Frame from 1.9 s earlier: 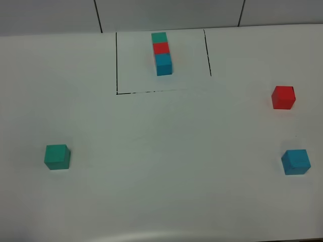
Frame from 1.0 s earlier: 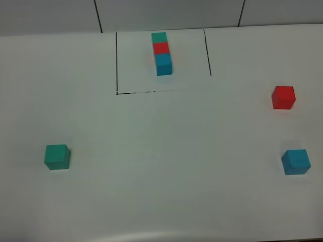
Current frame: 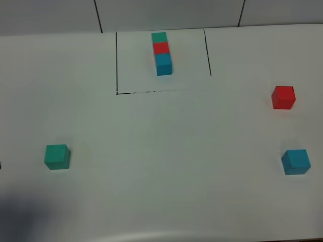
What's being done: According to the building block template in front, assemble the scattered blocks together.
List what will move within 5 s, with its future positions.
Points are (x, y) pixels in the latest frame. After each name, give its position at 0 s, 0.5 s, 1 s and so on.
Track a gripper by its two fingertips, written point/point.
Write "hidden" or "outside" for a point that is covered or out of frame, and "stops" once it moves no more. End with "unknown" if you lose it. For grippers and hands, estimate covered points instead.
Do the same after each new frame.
green cube: (58, 157) (58, 157) (58, 157) (58, 157) (58, 157) (58, 155) hidden hidden (182, 116) (180, 123) (180, 125)
left gripper: outside outside (48, 152)/(4, 157) (65, 155)/(16, 159) (76, 163)/(33, 165) (70, 165)/(49, 165) (116, 135)/(104, 136) (165, 132)/(160, 119) (178, 133)/(177, 116) (180, 140)/(180, 123) (180, 139)/(179, 116)

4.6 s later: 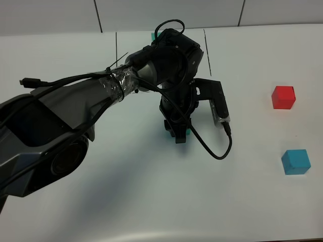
left gripper: (181, 141)/(180, 124) (180, 138)/(179, 115) (179, 136)/(178, 107) (179, 134)/(177, 101) outside outside outside outside outside outside outside

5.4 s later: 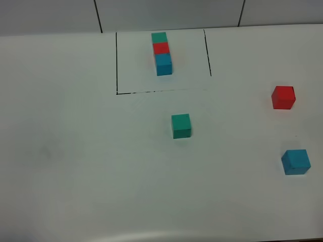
red cube: (284, 97) (284, 97) (284, 97) (284, 97) (284, 97) (284, 97) (259, 104) (234, 111) (220, 116) (209, 120) (201, 124)
right gripper: outside outside outside (302, 113)/(322, 113) (266, 96)/(309, 95) (263, 103)/(304, 102) (249, 112)/(272, 105) (235, 121)/(239, 108) (224, 127)/(223, 111) (214, 131)/(213, 115) (205, 134)/(204, 118)

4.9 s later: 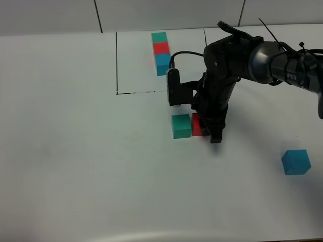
blue cube: (296, 162) (296, 162) (296, 162) (296, 162) (296, 162) (296, 162) (295, 162) (295, 162) (279, 146) (250, 128) (232, 122)
right gripper: (205, 134)/(204, 118) (204, 134)/(203, 118) (203, 135)/(202, 118) (206, 138)/(205, 111) (256, 136)/(278, 113) (277, 149)/(312, 136) (283, 158)/(312, 148) (287, 166)/(309, 158) (274, 154)/(289, 144) (251, 136)/(254, 123) (235, 129)/(234, 115)

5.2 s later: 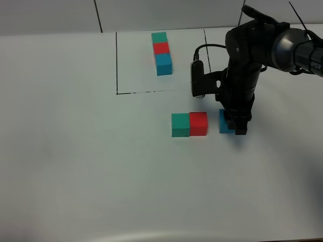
blue cube: (229, 121) (223, 122) (218, 123) stops
right gripper: (232, 129)/(231, 114) (226, 130)/(225, 115) (221, 131)/(220, 116) (219, 131)/(218, 116) (219, 132)/(218, 116) (224, 137)/(221, 111) (252, 136)/(267, 113) (281, 142)/(303, 121) (234, 132)/(238, 105) (209, 139)/(208, 107) (202, 142)/(201, 110)

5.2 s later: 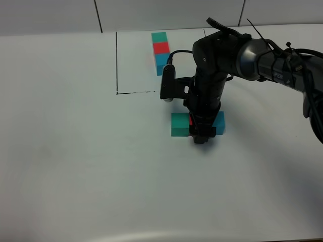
green cube: (180, 125) (177, 112) (176, 105) hidden hidden hidden (185, 114) stops
red cube: (198, 124) (193, 119) (189, 118) (187, 122) (185, 126) stops
blue cube: (216, 123) (208, 126) (200, 131) (190, 137) (186, 141) (188, 143) stops
right gripper: (200, 143)/(200, 110) (190, 132)/(199, 112) (182, 126)/(198, 117) (177, 128)/(197, 127) (174, 132)/(196, 133) (171, 135)/(201, 134) (176, 122)/(223, 120) (235, 87)/(284, 87) (265, 69)/(315, 69) outside outside

